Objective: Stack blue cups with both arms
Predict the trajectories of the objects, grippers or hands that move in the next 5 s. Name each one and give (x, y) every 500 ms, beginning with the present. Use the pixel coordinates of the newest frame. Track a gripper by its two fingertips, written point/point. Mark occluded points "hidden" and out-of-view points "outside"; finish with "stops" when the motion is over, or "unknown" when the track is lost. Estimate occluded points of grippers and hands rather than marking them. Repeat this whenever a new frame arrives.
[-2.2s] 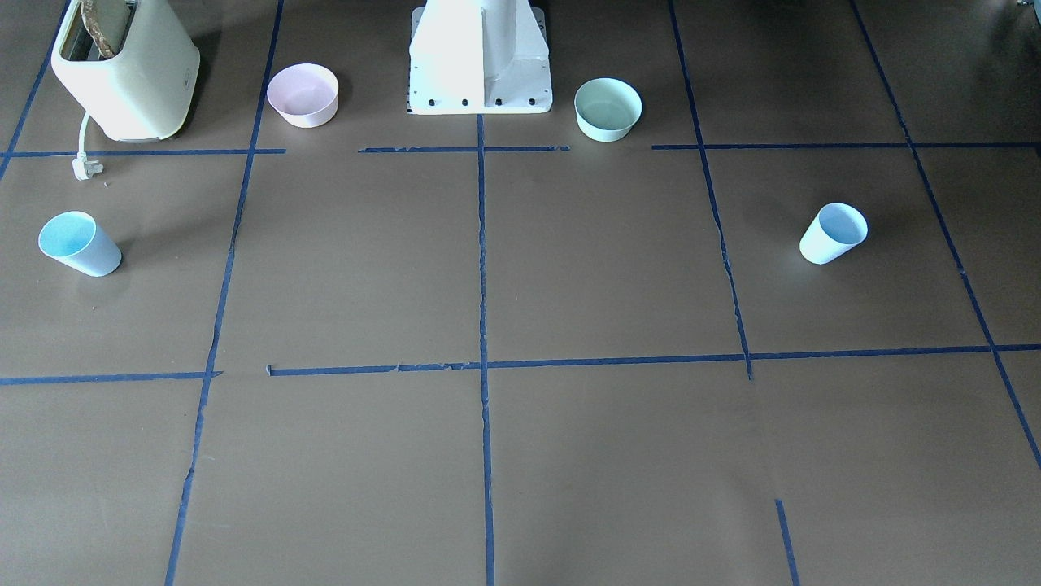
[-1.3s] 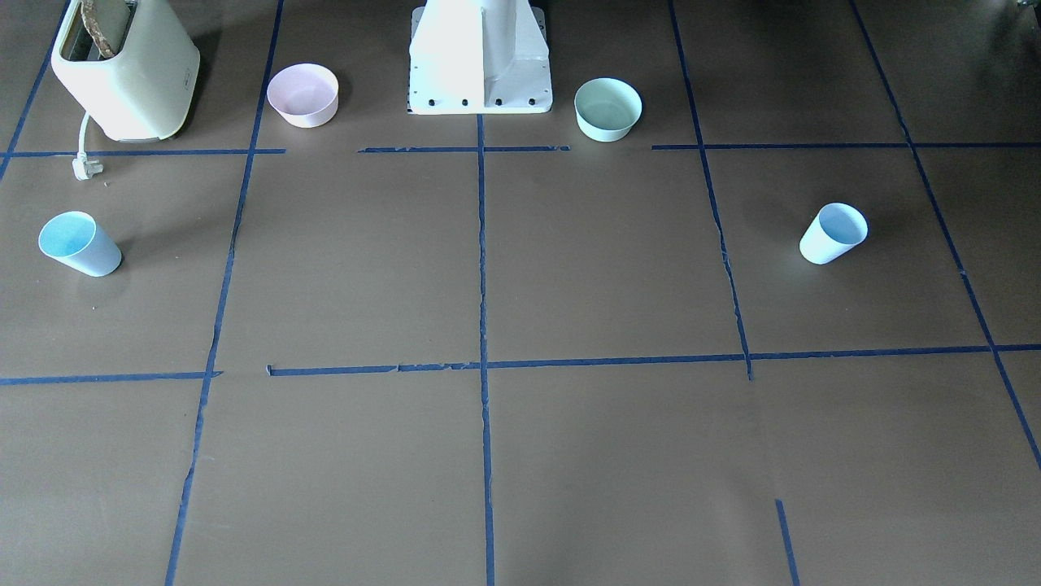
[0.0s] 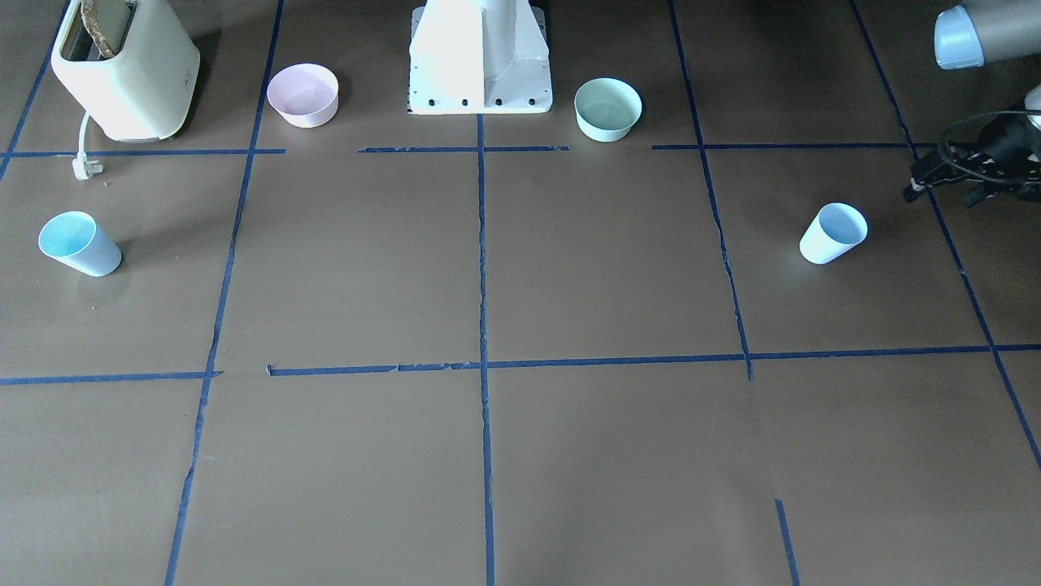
pale blue cup: (833, 233) (833, 233) (833, 234) (813, 238) (720, 249) (627, 260) (542, 268) (504, 266) (485, 265) stops
robot's left gripper: (927, 204)/(875, 201) (900, 216)/(850, 218) (873, 242)/(829, 245) (846, 250)/(834, 250) (814, 242)/(811, 242) (687, 263)/(685, 263) (541, 278)/(538, 278) (505, 270)/(503, 270) (528, 263)/(488, 265) (663, 247)/(603, 241) (947, 237)/(879, 219)

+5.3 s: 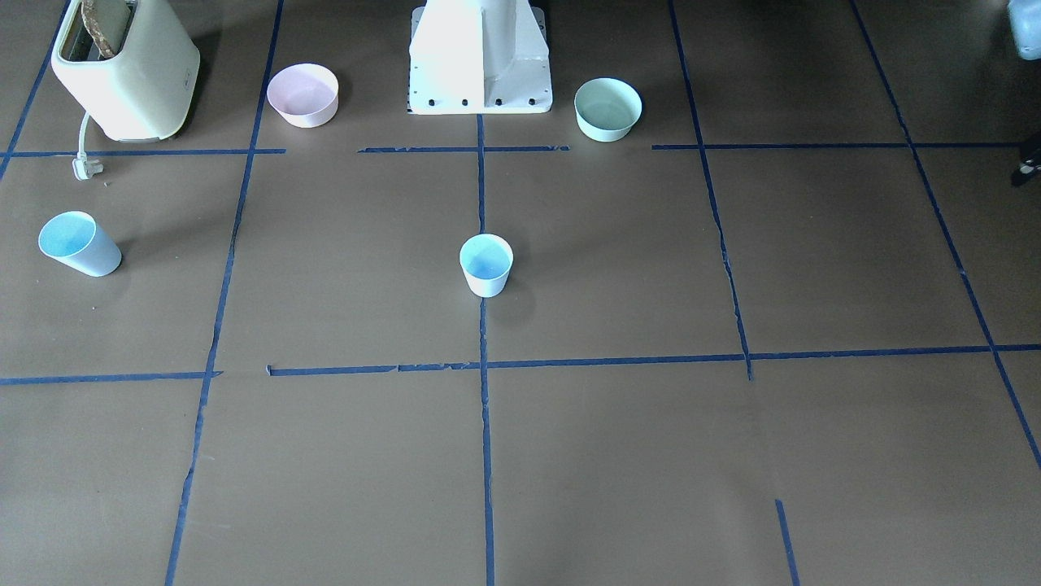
blue cup: (80, 244) (80, 244) (80, 244) (80, 243) (82, 240) (124, 237) (275, 233) (426, 229) (469, 238) (478, 251) (485, 260)
robot's left gripper: outside/(1012, 183) outside stops
robot's right gripper: outside (18, 229)/outside (58, 217)/outside (76, 227)/(17, 233) (61, 237)/(52, 239) (98, 250)/(96, 250) (239, 246)/(236, 246) (417, 228)/(415, 228) (460, 234)/(458, 233) (480, 238)/(465, 235) (472, 254)/(414, 244)

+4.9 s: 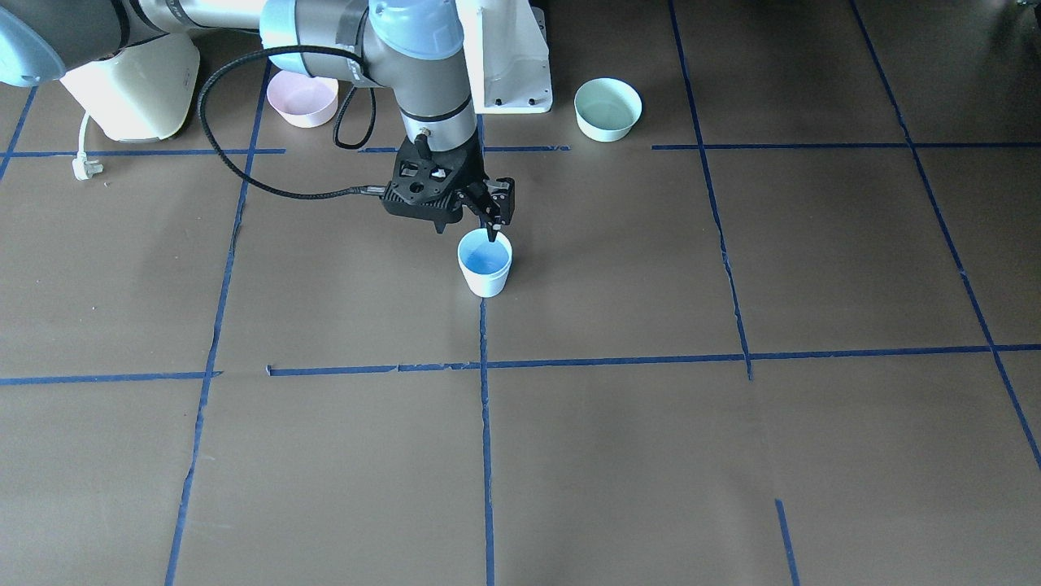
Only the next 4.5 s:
robot's right gripper: (490, 246)/(439, 237) (335, 298)/(266, 297) (54, 284)/outside outside outside stops

